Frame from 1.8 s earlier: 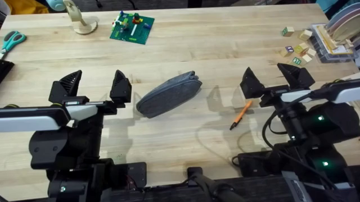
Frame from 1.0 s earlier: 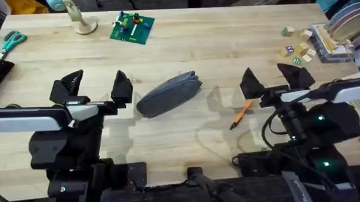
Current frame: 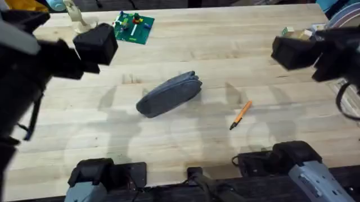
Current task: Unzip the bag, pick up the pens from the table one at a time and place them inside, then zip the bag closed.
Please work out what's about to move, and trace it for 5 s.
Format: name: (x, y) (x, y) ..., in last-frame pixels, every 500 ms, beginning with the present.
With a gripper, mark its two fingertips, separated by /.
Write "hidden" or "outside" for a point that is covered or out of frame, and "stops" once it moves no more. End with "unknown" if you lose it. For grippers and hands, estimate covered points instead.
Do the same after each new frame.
robot's left gripper: (48, 9)/(101, 17) (81, 17)/(124, 34) (99, 39)/(131, 69) (102, 62)/(128, 91) (118, 73)/(136, 101) (132, 82)/(146, 103) (138, 86)/(148, 105) (147, 89)/(155, 108) (147, 89)/(155, 108) (151, 97)/(151, 97) (151, 97)/(151, 97)
robot's right gripper: (280, 34)/(320, 28) (282, 26)/(323, 20) (282, 25)/(323, 19) (282, 25)/(323, 19) (282, 25)/(323, 19) (282, 25)/(323, 19) (282, 25)/(323, 19) (282, 25)/(323, 19) (282, 25)/(323, 19) (282, 25)/(323, 19) (249, 39)/(277, 34)

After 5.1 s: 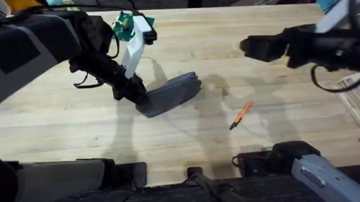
robot's right gripper: (241, 42)/(266, 37) (212, 55)/(225, 57) (191, 75)/(199, 79) (184, 72)/(191, 76) (186, 67)/(187, 76) (193, 67)/(195, 74) (211, 90)/(223, 85) (224, 98)/(236, 84) (224, 98)/(237, 84) (224, 96)/(238, 86) (219, 92)/(237, 85)

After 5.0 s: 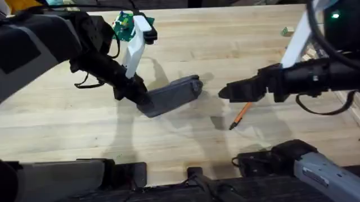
robot's right gripper: (219, 92)/(237, 85) (199, 91)/(221, 81) (191, 88)/(212, 82) (184, 89)/(204, 83) (184, 86)/(199, 82) (191, 86)/(192, 85) (192, 86)/(192, 86) (186, 83)/(186, 83) (153, 87)/(153, 87) (145, 93)/(145, 93) (155, 105)/(177, 84)

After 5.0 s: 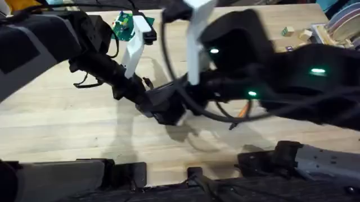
robot's left gripper: (151, 96)/(151, 96) (149, 90)/(153, 100) (147, 86)/(155, 105) (132, 63)/(143, 86) (113, 50)/(130, 80) (105, 51)/(125, 82) stops
robot's right gripper: (155, 105)/(177, 84) (176, 110)/(197, 85) (178, 108)/(200, 85) (185, 92)/(206, 72) (178, 76)/(195, 47) (178, 51)/(178, 50) (171, 65)/(171, 65) (169, 81)/(169, 81) (168, 84)/(168, 83) (169, 91)/(169, 90) (172, 101)/(171, 78)

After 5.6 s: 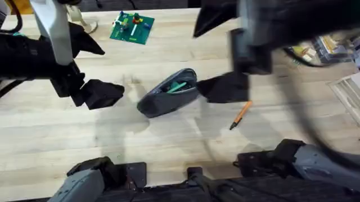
robot's right gripper: (195, 83)/(195, 35) (228, 78)/(242, 16) (231, 69)/(253, 12) (238, 68)/(265, 20) (265, 56)/(302, 26) (289, 53)/(329, 56) (290, 50)/(326, 64) (264, 73)/(296, 84) (247, 90)/(272, 102) (239, 98)/(264, 108) (237, 101)/(260, 110)

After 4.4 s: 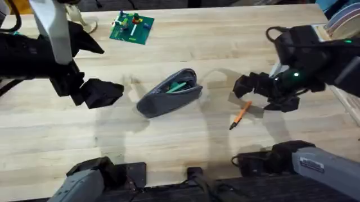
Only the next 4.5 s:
orange pen: (241, 115) (241, 115) (240, 116) (242, 83) (235, 51) (210, 35) (187, 62) (185, 76) (182, 85) hidden
robot's right gripper: (240, 96)/(265, 106) (238, 100)/(261, 110) (244, 106)/(244, 106) (245, 78)/(245, 78) (242, 33)/(242, 33) (208, 22)/(208, 22) (180, 61)/(180, 61) (178, 75)/(178, 75) (177, 82)/(177, 82) (175, 90)/(175, 90)

